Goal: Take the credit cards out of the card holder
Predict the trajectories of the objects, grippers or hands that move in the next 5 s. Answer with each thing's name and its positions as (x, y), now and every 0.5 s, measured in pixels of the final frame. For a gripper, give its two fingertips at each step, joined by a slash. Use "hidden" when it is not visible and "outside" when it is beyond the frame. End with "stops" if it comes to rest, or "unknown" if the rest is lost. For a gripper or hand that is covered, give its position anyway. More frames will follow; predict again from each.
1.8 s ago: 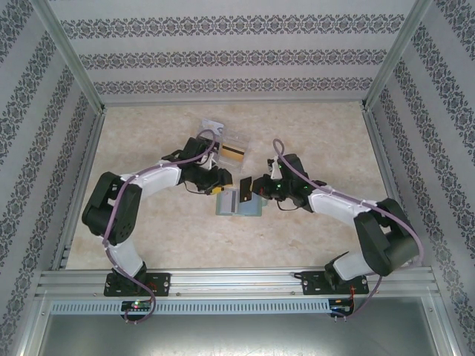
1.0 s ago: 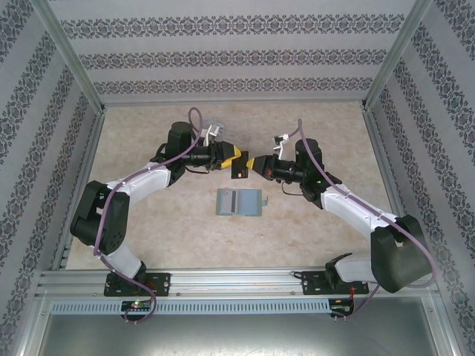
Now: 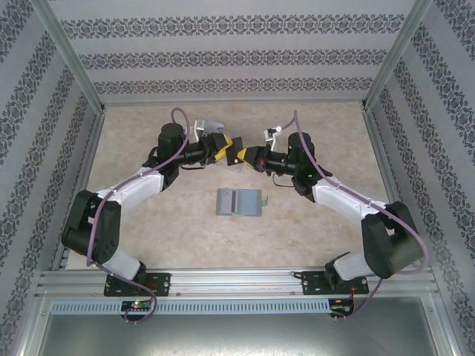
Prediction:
black credit card: (235, 151) (217, 145) (209, 140) (208, 143) stops
robot's left gripper: (229, 147)/(232, 142) (170, 167)/(186, 151) (154, 172)/(173, 158) (156, 174)/(175, 159) (157, 174)/(176, 160) (157, 174)/(176, 160) (157, 175)/(176, 161) (161, 178)/(179, 164) (172, 182)/(190, 169) (190, 188)/(206, 177) (209, 196)/(215, 192)
robot's right gripper: (239, 156)/(239, 156) (222, 148)/(223, 148) (214, 142)/(214, 142) (212, 140)/(212, 139) (214, 141)/(214, 141) (216, 142)/(216, 142) (216, 143)/(219, 139) (225, 145)/(238, 138) (239, 197)/(254, 195) (233, 198)/(247, 197) (237, 200)/(247, 199)

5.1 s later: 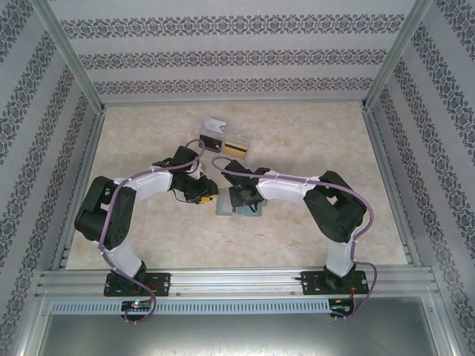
pale pink credit card: (229, 202) (229, 202) (229, 202) (231, 201) (234, 201) (241, 201) stops
robot's left gripper: (212, 199)/(218, 196) (220, 200)/(225, 198) (222, 201)/(227, 199) (224, 200)/(228, 198) (228, 199)/(233, 197) (245, 198)/(253, 195) (245, 196)/(256, 191) (224, 192)/(234, 187) (232, 199)/(238, 196) (235, 201)/(240, 199) (237, 200)/(241, 198)
robot's right gripper: (237, 200)/(247, 199) (238, 199)/(245, 198) (238, 199)/(245, 198) (238, 198)/(245, 198) (241, 193)/(250, 193) (265, 180)/(279, 183) (269, 184)/(282, 188) (250, 199)/(259, 200) (250, 201)/(256, 201) stops

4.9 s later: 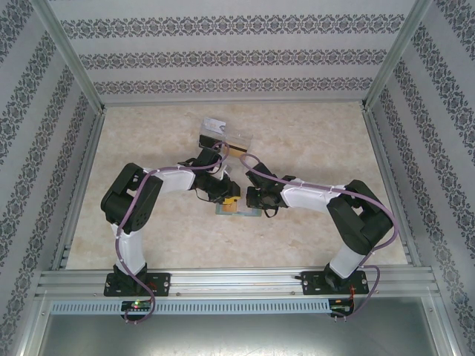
pale pink credit card: (244, 202) (243, 201) (237, 192) (231, 182) (231, 161) (231, 149) (228, 145) (225, 143) (217, 130) (216, 123) (216, 123)
robot's left gripper: (237, 200)/(241, 198) (238, 200)/(241, 198) (236, 198)/(236, 198) (224, 185)/(224, 185) (223, 159)/(223, 159) (225, 147)/(225, 147) (223, 146)/(223, 146) (191, 157)/(202, 146) (149, 170)/(170, 157) (150, 177)/(172, 165) (150, 177)/(171, 166)
robot's right gripper: (251, 202)/(255, 202) (251, 202)/(255, 202) (251, 201)/(255, 202) (249, 192)/(259, 194) (244, 169)/(255, 177) (236, 154)/(240, 160) (236, 150)/(237, 153) (235, 152)/(235, 152) (223, 138)/(223, 137) (217, 119)/(217, 119) (218, 124)/(218, 124)

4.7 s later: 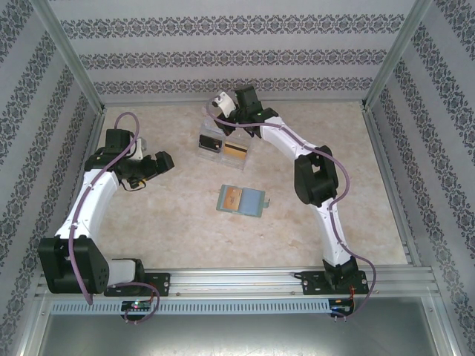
robot's left gripper: (149, 177)/(171, 166) (150, 177)/(171, 166) (152, 178)/(173, 167) (153, 179)/(174, 168) (155, 180)/(176, 169) (156, 180)/(176, 169) (159, 182)/(179, 170) (178, 183)/(198, 172) (214, 195)/(228, 190) (231, 196)/(234, 194) (229, 197)/(231, 197)
robot's right gripper: (217, 120)/(217, 120) (218, 122)/(218, 122) (221, 126)/(221, 126) (221, 127)/(224, 122) (221, 141)/(233, 135) (234, 192)/(243, 192) (235, 198)/(244, 201) (241, 199)/(250, 201) (242, 197)/(247, 198) stops

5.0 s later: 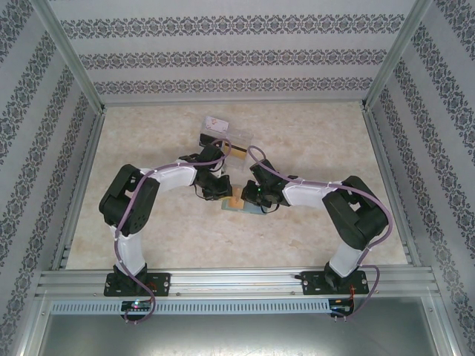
orange credit card: (237, 197) (237, 197) (237, 197) (237, 197) (238, 197) (239, 197) (253, 190) (243, 170) (235, 156) (233, 151) (231, 154)
robot's left gripper: (229, 197)/(231, 197) (230, 198)/(231, 198) (230, 199)/(231, 198) (229, 199)/(231, 198) (231, 199)/(231, 199) (231, 199)/(231, 199) (227, 196)/(235, 194) (223, 168)/(235, 161) (231, 158)/(234, 154) (229, 150)/(229, 150) (220, 160)/(225, 152)
robot's right gripper: (245, 197)/(248, 198) (244, 197)/(247, 198) (244, 196)/(245, 197) (249, 196)/(249, 196) (243, 194)/(246, 196) (243, 194)/(243, 194) (257, 188)/(258, 188) (248, 169)/(248, 169) (240, 156)/(240, 156) (238, 152)/(239, 155) (235, 155)/(235, 155)

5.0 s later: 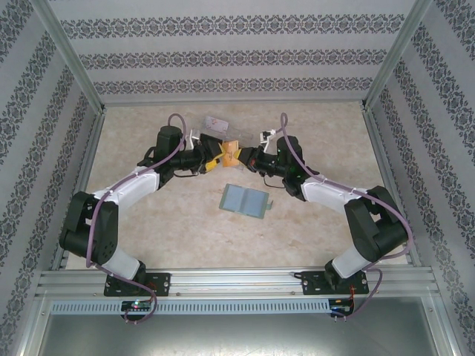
robot's left gripper: (219, 160)/(225, 152) (187, 179)/(204, 166) (175, 176)/(197, 166) (176, 178)/(197, 169) (179, 180)/(199, 170) (180, 180)/(201, 170) (181, 179)/(201, 169) (185, 182)/(205, 171) (192, 186)/(212, 176) (212, 193)/(226, 187) (227, 208)/(236, 204)
robot's right gripper: (235, 155)/(235, 155) (238, 149)/(239, 149) (236, 143)/(236, 142) (232, 140)/(232, 140) (236, 146)/(236, 146) (236, 149)/(238, 145) (241, 146)/(250, 140) (238, 190)/(250, 190) (233, 203)/(244, 205) (242, 206)/(253, 207) (257, 203)/(268, 205)

